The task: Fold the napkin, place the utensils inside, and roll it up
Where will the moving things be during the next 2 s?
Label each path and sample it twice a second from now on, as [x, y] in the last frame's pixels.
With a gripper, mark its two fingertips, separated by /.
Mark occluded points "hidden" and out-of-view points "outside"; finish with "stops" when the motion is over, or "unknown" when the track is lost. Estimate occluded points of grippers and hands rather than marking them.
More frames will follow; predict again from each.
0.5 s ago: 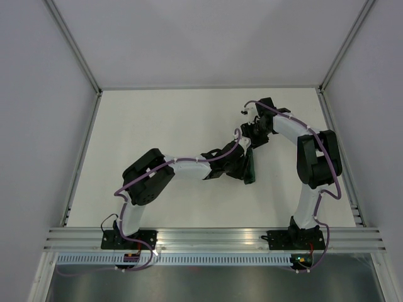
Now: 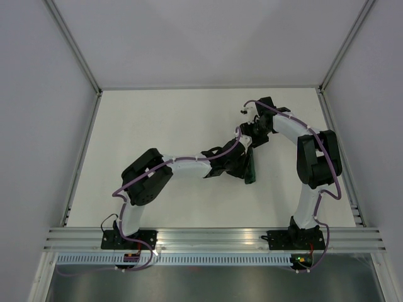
robot's left gripper: [240, 170]/[249, 174] [243, 163]/[252, 167] [227, 146]/[237, 150] [188, 138]/[200, 141] [186, 141]/[197, 145]
robot's right gripper: [245, 149]/[253, 146] [244, 147]/[252, 144] [250, 133]/[260, 129] [274, 130]/[291, 124] [273, 139]/[289, 133]

